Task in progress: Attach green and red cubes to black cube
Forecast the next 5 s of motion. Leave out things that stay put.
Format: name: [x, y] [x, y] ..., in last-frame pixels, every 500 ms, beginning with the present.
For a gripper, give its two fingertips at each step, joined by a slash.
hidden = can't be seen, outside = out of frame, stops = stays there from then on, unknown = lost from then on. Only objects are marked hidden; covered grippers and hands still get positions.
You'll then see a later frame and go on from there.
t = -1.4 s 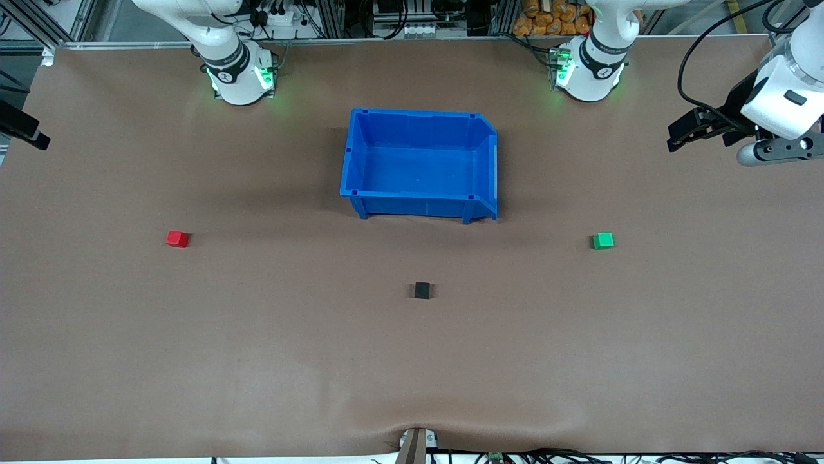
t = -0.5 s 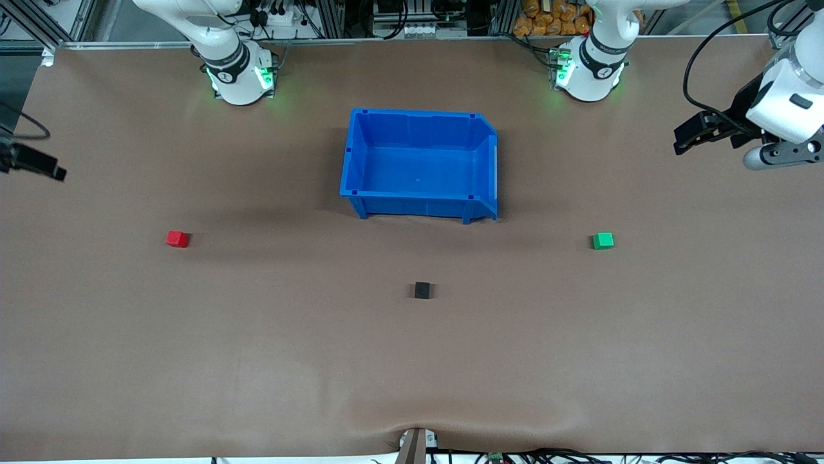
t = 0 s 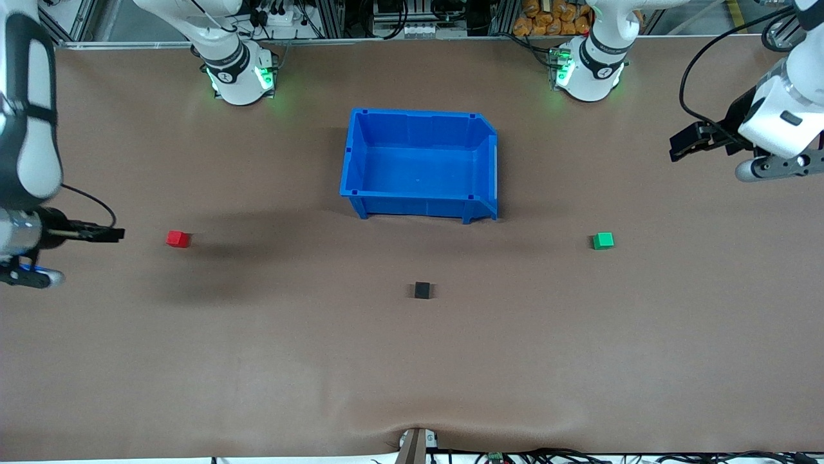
red cube: [178, 238] [178, 238] [178, 238] [178, 239] [193, 246] [258, 266] [331, 289] [371, 290] [404, 288] [422, 285] [423, 284]
green cube: [603, 240] [603, 240] [603, 240] [603, 240] [603, 240] [603, 240] hidden hidden hidden [581, 257] [543, 259]
left gripper: [124, 232]/[122, 240] [144, 233]/[144, 242] [165, 235]/[166, 245] [182, 237]/[184, 248] [195, 243]/[195, 255] [257, 259]/[256, 276] [329, 280]/[327, 299] [369, 280]/[365, 300] [402, 278]/[397, 299] [419, 275]/[414, 297] [406, 275]/[401, 309]
right gripper: [671, 140]/[672, 159] [656, 166]/[657, 181] [642, 192]/[643, 204] [626, 216]/[627, 226] [607, 230]/[609, 239] [597, 236]/[599, 247] [594, 237]/[598, 247] [595, 237]/[599, 247] [594, 241]/[596, 253] [586, 250]/[581, 267] [547, 252]/[543, 270]

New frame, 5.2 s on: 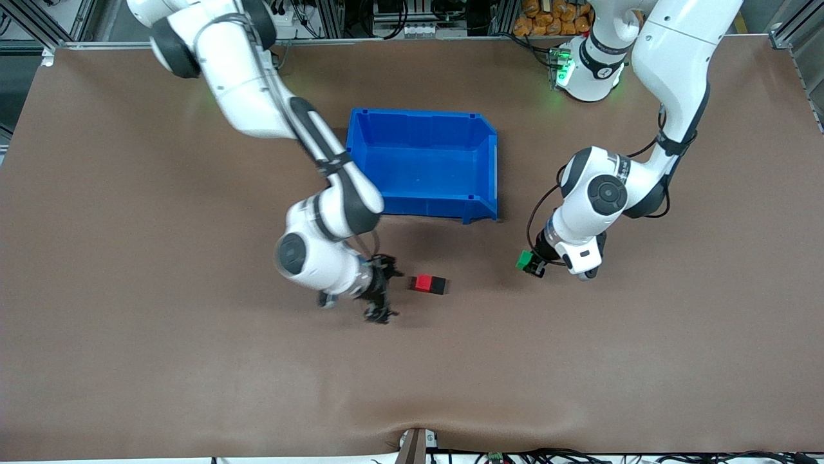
red cube: [424, 284] [424, 284] [424, 284] [424, 284] [424, 284] [424, 284] [425, 283] [425, 283] [416, 279] [409, 275] [409, 275]
black cube: [439, 286] [439, 286] [439, 286] [439, 286] [439, 286] [439, 286] [439, 285] [438, 284] [430, 278] [424, 273] [424, 273]
green cube: [527, 260] [514, 267] [502, 274] [490, 281] [477, 283] [465, 285] [456, 285] [452, 284] [444, 278] [438, 273] [438, 273]
left gripper: [400, 275]/[395, 314] [283, 255]/[279, 284] [165, 234]/[162, 253] [53, 214]/[50, 221] [49, 177]/[45, 185] [45, 140]/[41, 149] [43, 124]/[39, 133] [47, 126]/[43, 135] [52, 125]/[48, 134] stops
right gripper: [530, 253]/[527, 271] [519, 259]/[515, 278] [507, 266]/[504, 285] [495, 272]/[493, 291] [482, 274]/[480, 293] [469, 276]/[467, 295] [459, 276]/[458, 295] [455, 275]/[455, 294] [447, 269]/[447, 288] [449, 265]/[451, 282] [465, 267]/[469, 280]

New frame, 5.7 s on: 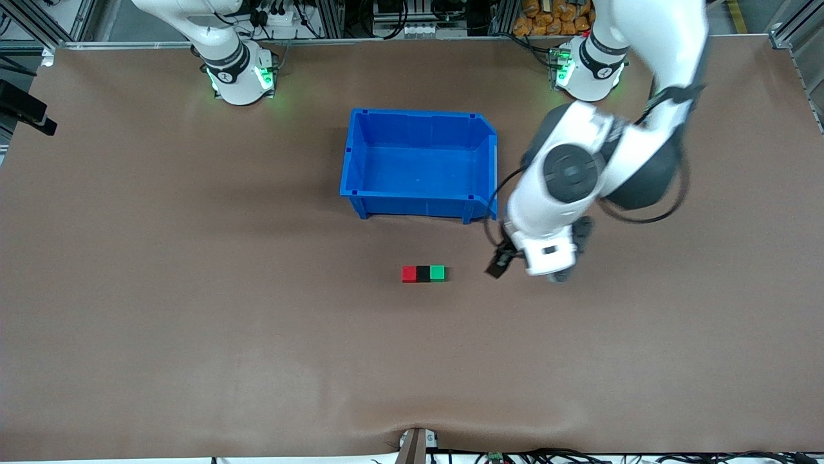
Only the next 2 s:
right gripper: [487, 269]/[496, 277] [559, 226]/[565, 237] [632, 183]/[635, 197] [691, 146]/[691, 163] [690, 131]/[691, 152]

